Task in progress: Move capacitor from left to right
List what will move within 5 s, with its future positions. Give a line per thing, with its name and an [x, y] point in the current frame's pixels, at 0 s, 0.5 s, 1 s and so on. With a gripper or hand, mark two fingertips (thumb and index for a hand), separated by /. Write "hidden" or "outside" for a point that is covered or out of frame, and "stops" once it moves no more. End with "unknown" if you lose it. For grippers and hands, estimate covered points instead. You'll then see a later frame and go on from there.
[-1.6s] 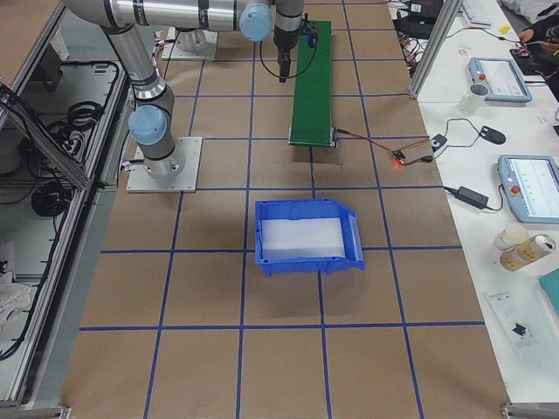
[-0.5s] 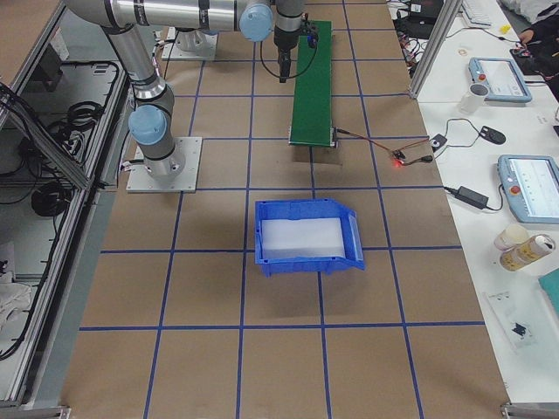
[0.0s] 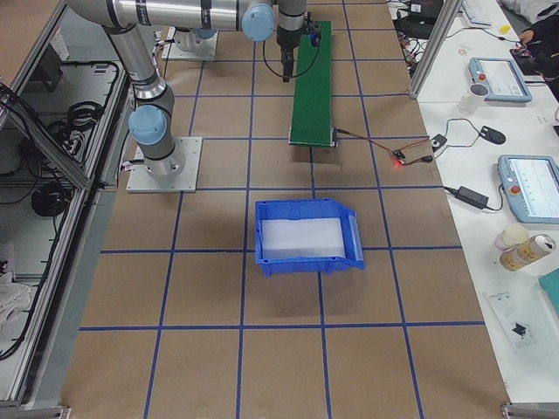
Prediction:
small dark capacitor: hidden hidden hidden hidden hidden [319, 23] [323, 27] [326, 32] [326, 36] [326, 40] [326, 44]
person's hand: [519, 35]/[523, 44] [519, 35]/[523, 44] [519, 35]/[523, 44] [519, 35]/[523, 44] [519, 35]/[523, 44] [519, 35]/[523, 44] [519, 35]/[523, 44] [519, 35]/[523, 44] [519, 35]/[523, 44] [517, 34]/[520, 41] [513, 32]/[511, 35]
robot's left gripper: outside outside [300, 8]/[300, 10] [308, 12]/[308, 15] [314, 19]/[314, 21] [315, 23]/[315, 26] [323, 21]/[323, 25] [324, 18]/[323, 26] [319, 14]/[318, 23] [309, 1]/[308, 10] outside/[306, 4]
robot's right gripper: [284, 65]/[286, 82] [289, 69]/[290, 86] [303, 80]/[305, 97] [308, 97]/[310, 114] [310, 102]/[312, 119] [312, 107]/[314, 124] [311, 109]/[312, 128] [310, 111]/[310, 131] [310, 111]/[311, 131] [314, 112]/[315, 132] [315, 114]/[315, 133]

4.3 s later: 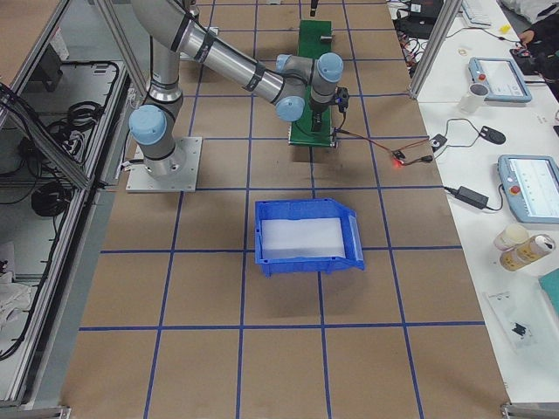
small dark capacitor: [326, 38] [326, 43] [326, 47] [326, 51] [326, 56] hidden hidden hidden hidden hidden hidden
person's hand: [519, 35]/[523, 44] [515, 33]/[515, 38] [510, 30]/[506, 31] [507, 29]/[500, 27] stops
robot's left gripper: [312, 8]/[312, 16] outside/[306, 5] outside/[306, 0] outside stops
robot's right gripper: [313, 111]/[313, 131] [315, 113]/[315, 133] [315, 113]/[315, 133] [315, 113]/[315, 133] [316, 113]/[316, 133] [319, 113]/[318, 132] [320, 112]/[318, 132] [319, 112]/[318, 131] [320, 112]/[318, 131] [321, 106]/[318, 124] [322, 100]/[319, 119]

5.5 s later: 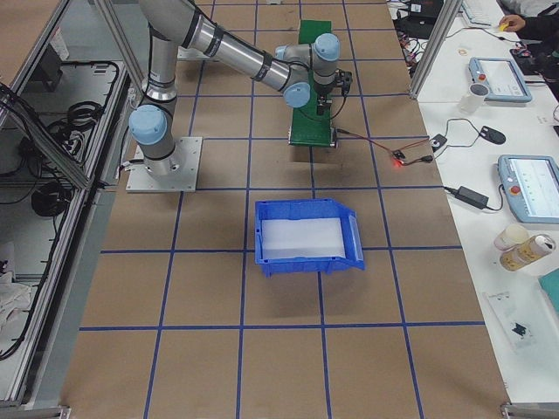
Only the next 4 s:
small dark capacitor: [325, 102] [325, 108] [326, 114] [328, 126] [322, 163] [309, 217] [300, 235] [292, 245] [293, 248]
robot's right gripper: [322, 97]/[320, 114] [321, 103]/[320, 118] [321, 113]/[321, 119] [326, 114]/[327, 120] [317, 155]/[320, 162] [298, 212]/[301, 221] [298, 226]/[302, 237] [298, 174]/[307, 198] [302, 106]/[308, 128]

